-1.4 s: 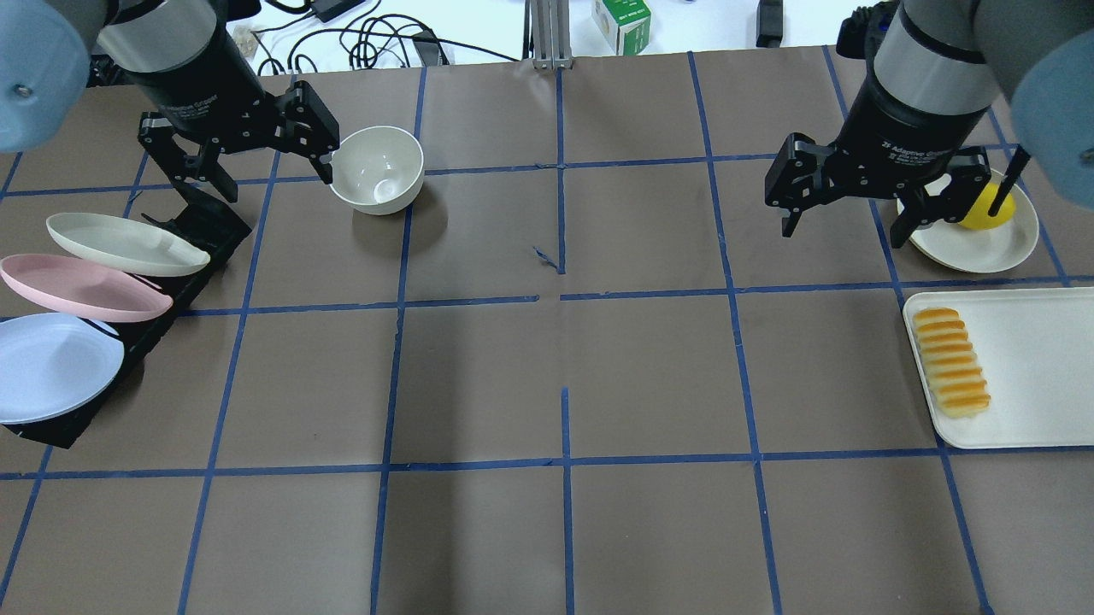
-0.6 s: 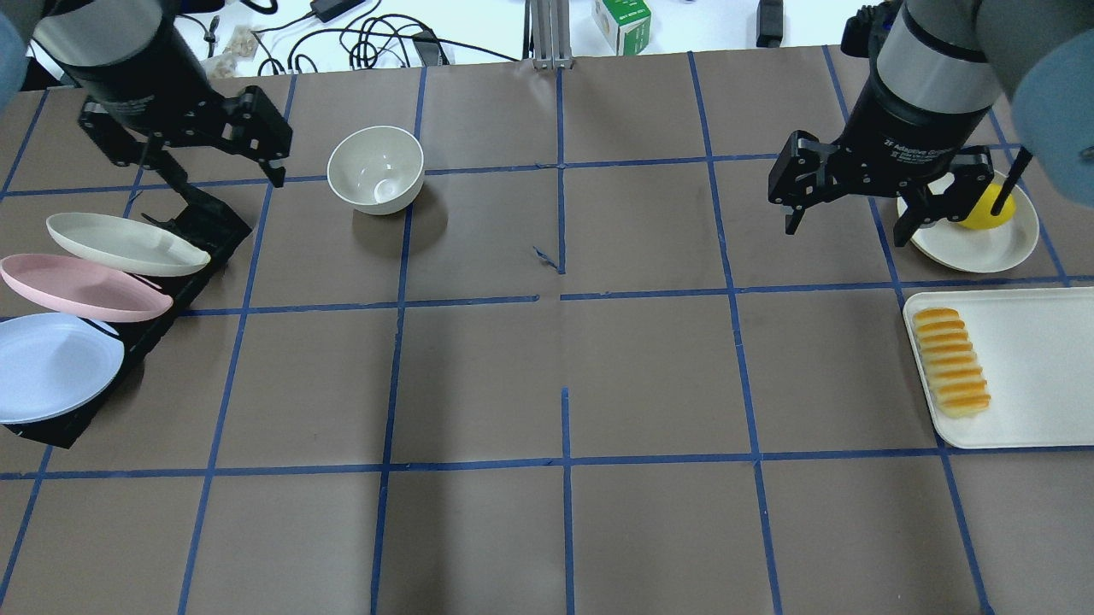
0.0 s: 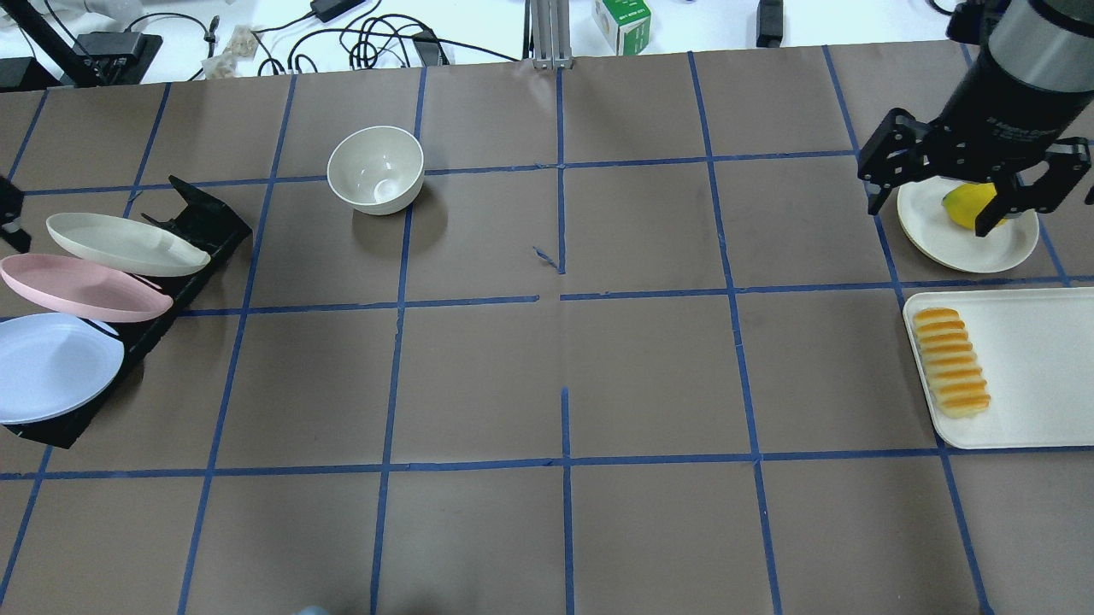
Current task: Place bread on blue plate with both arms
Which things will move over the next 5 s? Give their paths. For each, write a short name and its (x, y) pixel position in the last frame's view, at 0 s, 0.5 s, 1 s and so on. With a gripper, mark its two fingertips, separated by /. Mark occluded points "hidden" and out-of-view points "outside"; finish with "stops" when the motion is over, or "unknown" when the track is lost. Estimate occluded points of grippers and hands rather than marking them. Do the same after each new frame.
blue plate: (44, 367) (44, 367) (44, 367) (44, 367) (44, 367) (42, 367) (38, 366) (20, 362) (0, 360) (13, 355) (120, 331)
ridged golden bread: (950, 360) (950, 360) (950, 360) (950, 360) (950, 360) (952, 361) (955, 362) (964, 355) (978, 327) (969, 293) (921, 263)
robot's left gripper: outside/(29, 244) outside outside outside outside outside outside outside outside outside (24, 321)/(24, 321)
robot's right gripper: (871, 210)/(970, 230) (936, 247)/(1027, 269) (950, 273)/(1029, 287) (961, 304)/(1032, 314) (944, 323)/(1010, 330) (929, 338)/(991, 345) (926, 344)/(970, 350) (950, 339)/(958, 341) (968, 310)/(977, 311) (961, 267)/(969, 269) (910, 240)/(918, 242)

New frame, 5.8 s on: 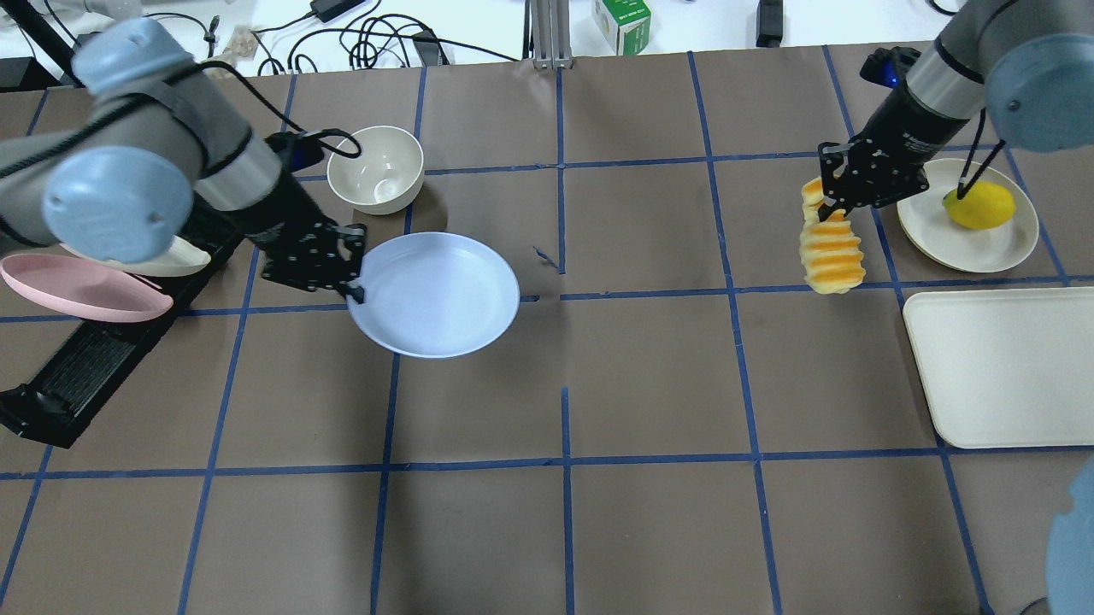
blue plate: (432, 294) (565, 323) (581, 331) stops
ridged golden bread: (829, 239) (703, 241) (633, 268) (580, 297) (570, 321) (573, 334) stops
robot's left gripper: (440, 299)/(440, 299) (516, 331)/(516, 331) (498, 319)/(522, 312) (368, 287)/(433, 279) (241, 244)/(326, 250) (238, 181)/(326, 179) (263, 183)/(349, 173) (241, 186)/(330, 181) (239, 179)/(328, 180) (248, 177)/(335, 177) (248, 181)/(337, 181)
robot's right gripper: (788, 211)/(795, 213) (696, 211)/(703, 213) (621, 247)/(628, 248) (579, 266)/(586, 268) (572, 296)/(578, 298) (569, 318)/(591, 323) (560, 308)/(605, 319) (596, 262)/(660, 279) (694, 231)/(772, 243) (763, 227)/(855, 236) (772, 209)/(868, 219)

